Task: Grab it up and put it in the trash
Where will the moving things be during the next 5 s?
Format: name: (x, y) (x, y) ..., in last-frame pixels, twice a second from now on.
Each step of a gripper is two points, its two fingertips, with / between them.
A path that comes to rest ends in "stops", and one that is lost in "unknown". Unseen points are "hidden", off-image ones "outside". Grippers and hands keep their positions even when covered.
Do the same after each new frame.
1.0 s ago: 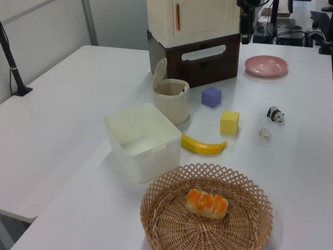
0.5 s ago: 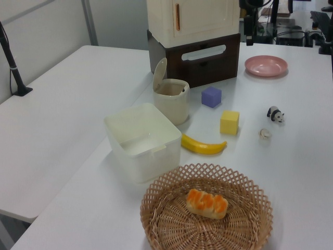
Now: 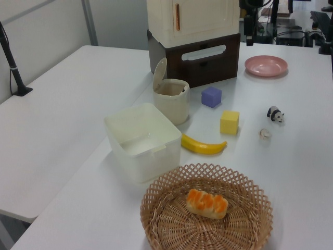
crumpled paper ball: (265, 134) (265, 134) (265, 134) (265, 134) (265, 134) (265, 134) (265, 134) (265, 134) (265, 134) (264, 134) (258, 117)
gripper: (254, 36)/(250, 46) (254, 36)/(250, 46) (254, 37)/(250, 46) (253, 38)/(250, 47) (251, 42)/(248, 52) (256, 76)/(257, 88) (266, 98)/(270, 111) (267, 114)/(272, 126) (264, 128)/(269, 139) (265, 134)/(267, 139) (262, 120)/(263, 124)

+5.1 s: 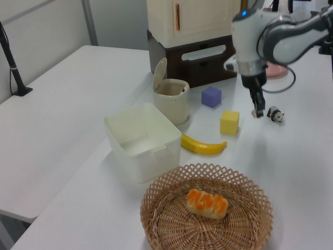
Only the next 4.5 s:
crumpled paper ball: (257, 113) (249, 58) (251, 43) (246, 39) (220, 45) (191, 57) (177, 69) hidden hidden hidden
gripper: (259, 113)/(261, 117) (251, 56)/(253, 59) (253, 41)/(253, 45) (251, 40)/(252, 43) (222, 44)/(221, 48) (192, 54)/(190, 57) (179, 72)/(176, 75) (179, 67)/(172, 77) (226, 41)/(218, 53) (247, 36)/(241, 48)

